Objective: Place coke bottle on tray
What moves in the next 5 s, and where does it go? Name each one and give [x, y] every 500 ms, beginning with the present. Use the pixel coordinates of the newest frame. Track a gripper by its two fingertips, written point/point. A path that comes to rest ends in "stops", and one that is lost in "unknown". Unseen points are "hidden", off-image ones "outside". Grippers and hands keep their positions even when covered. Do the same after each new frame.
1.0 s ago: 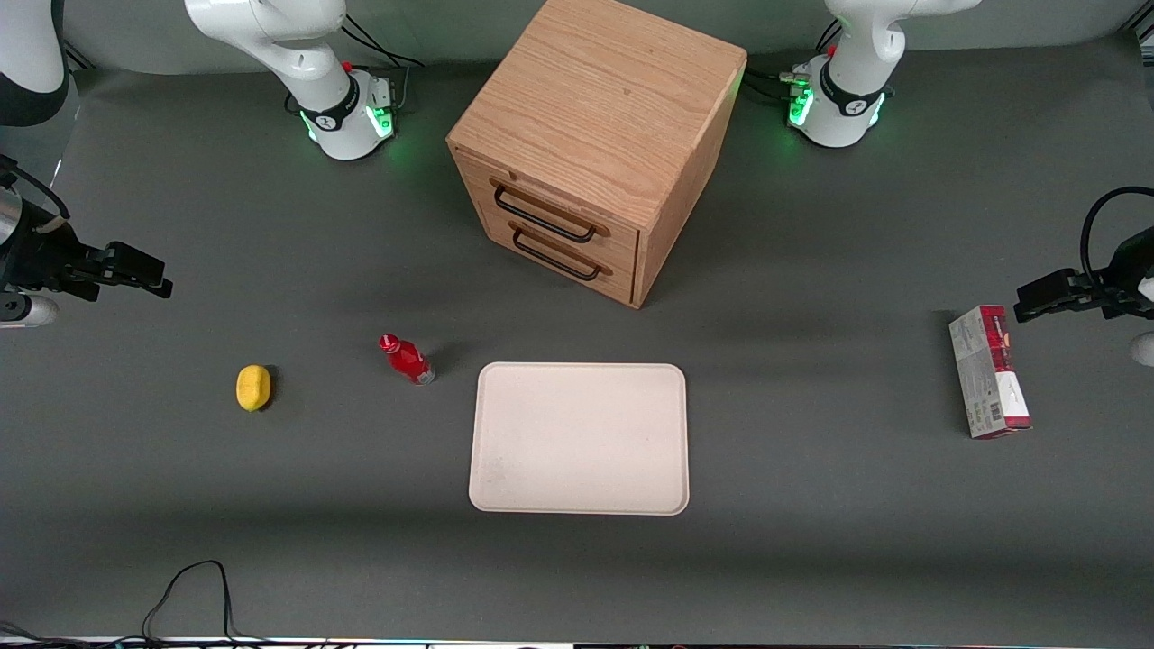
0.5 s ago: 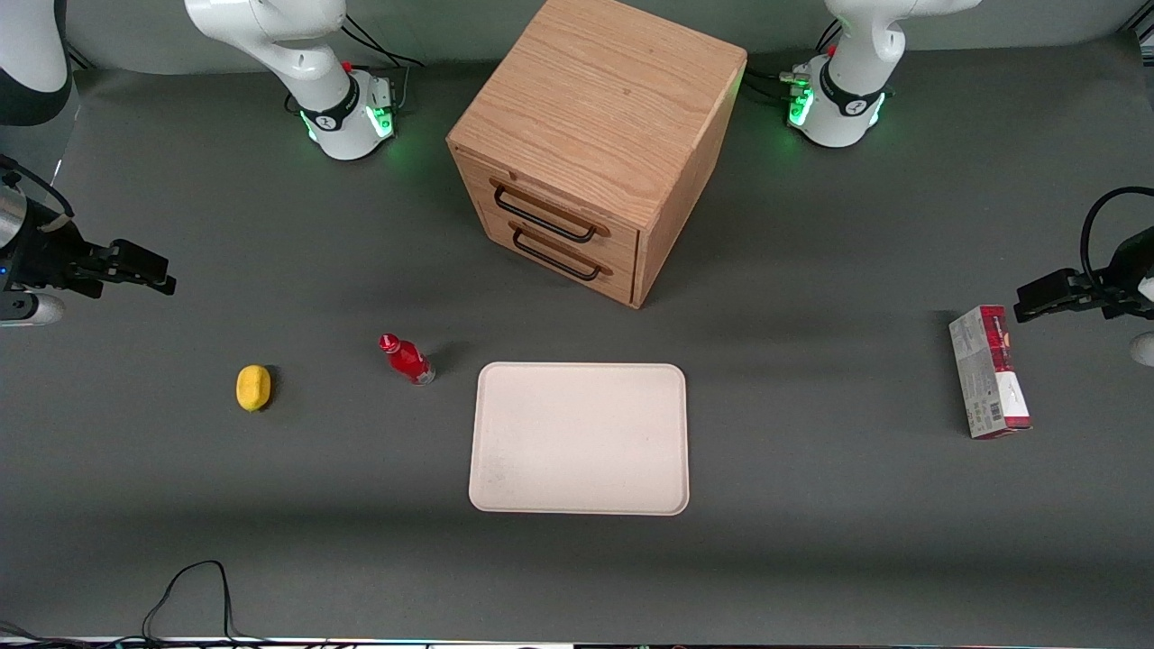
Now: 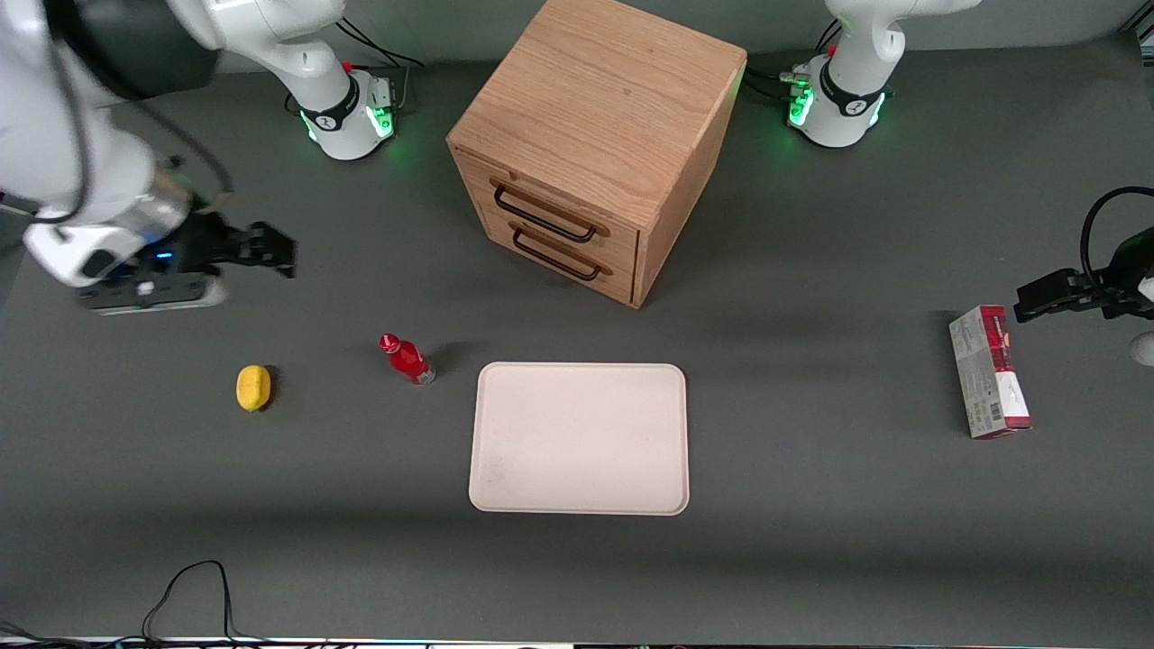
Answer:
red coke bottle: [407, 359] [407, 359] [407, 359] [407, 359] [407, 359] [407, 360] [397, 358] [359, 332] [361, 335] [427, 384] [492, 433]
gripper: [222, 278]/[290, 272] [277, 295]/[344, 288] [323, 336]/[382, 330] [361, 344]/[413, 336] [369, 350]/[419, 344] [384, 351]/[408, 348] [371, 351]/[391, 349] [303, 300]/[329, 297] [322, 323]/[349, 319] [434, 373]/[459, 366] [469, 420]/[492, 413]

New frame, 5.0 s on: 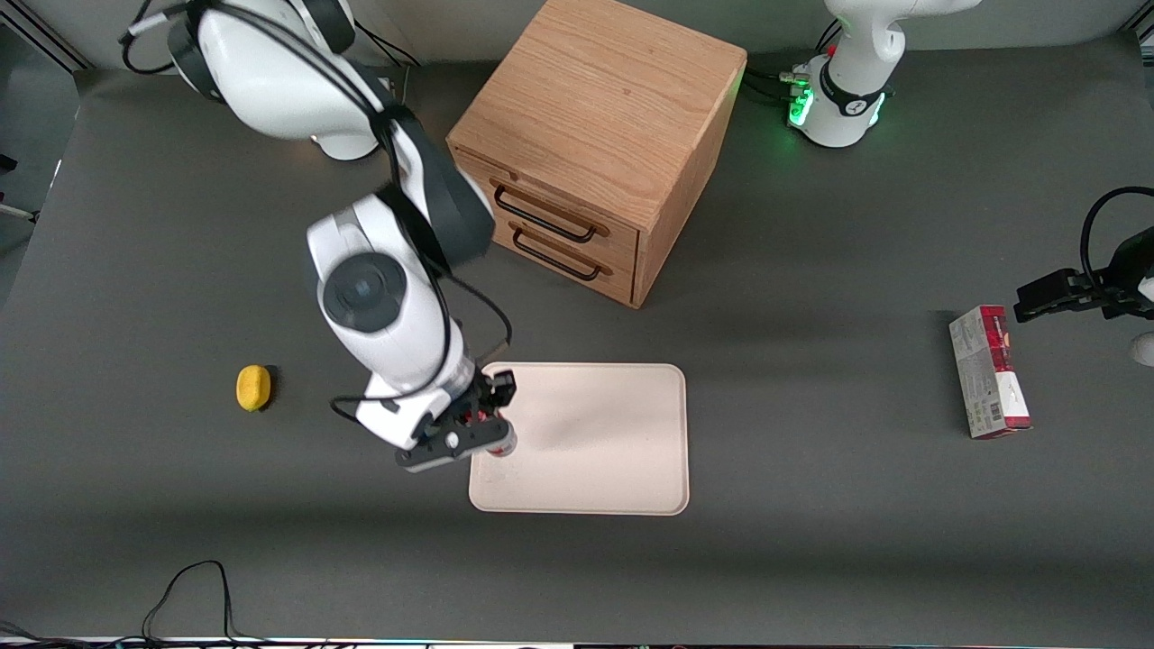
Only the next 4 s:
red coke bottle: [492, 433] [492, 442] [492, 452] [492, 462] stops
gripper: [469, 420]/[492, 413] [478, 447]/[499, 441] [480, 454]/[500, 448] [457, 455]/[513, 440] [390, 385]/[460, 367] [293, 320]/[369, 306] [131, 326]/[202, 319] [103, 308]/[172, 303] [96, 307]/[164, 304]

